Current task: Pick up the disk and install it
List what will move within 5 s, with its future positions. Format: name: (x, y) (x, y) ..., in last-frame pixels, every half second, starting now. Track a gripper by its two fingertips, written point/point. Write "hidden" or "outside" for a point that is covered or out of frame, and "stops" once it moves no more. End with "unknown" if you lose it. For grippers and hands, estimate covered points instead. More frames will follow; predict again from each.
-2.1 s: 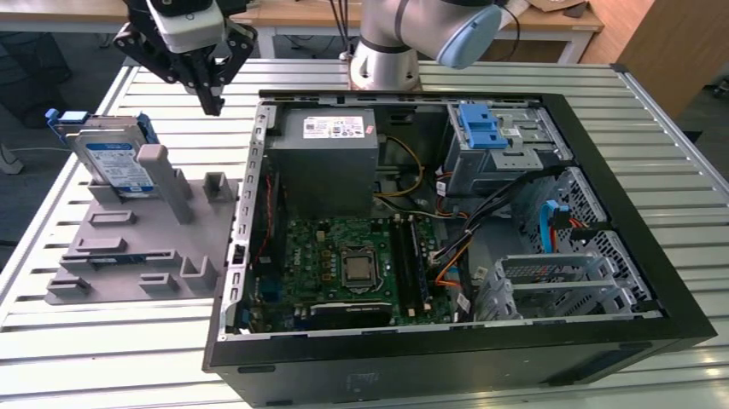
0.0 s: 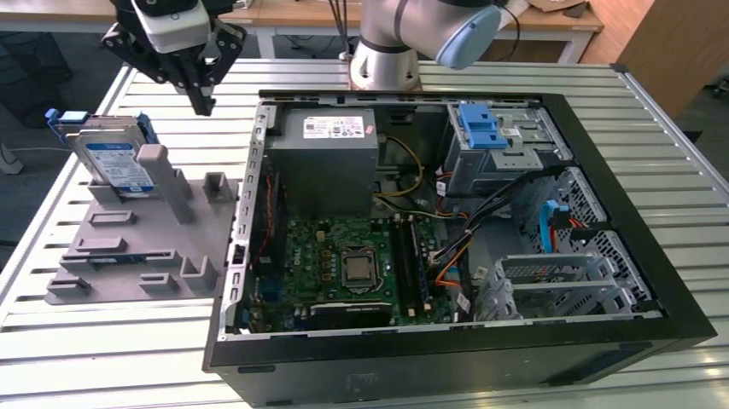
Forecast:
gripper: (209, 113)/(208, 113) (204, 113)/(203, 113) (200, 111)/(200, 111) (194, 110)/(194, 110) (194, 110)/(193, 110) (193, 110)/(193, 110) (190, 111)/(190, 111) stops

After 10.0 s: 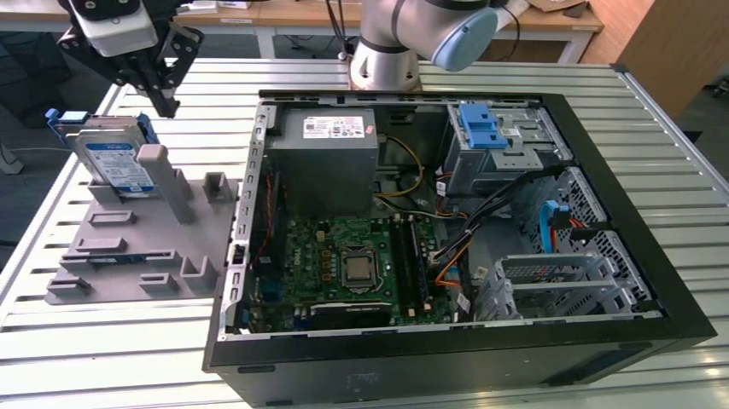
gripper: (172, 115)/(171, 115) (171, 115)/(170, 115) (170, 115)/(169, 115) (169, 115)/(169, 115) (168, 115)/(168, 115) (165, 115)/(165, 115) (157, 109)/(157, 109) (142, 106)/(142, 106) (126, 107)/(126, 107) (111, 105)/(110, 105) (96, 104)/(95, 104)

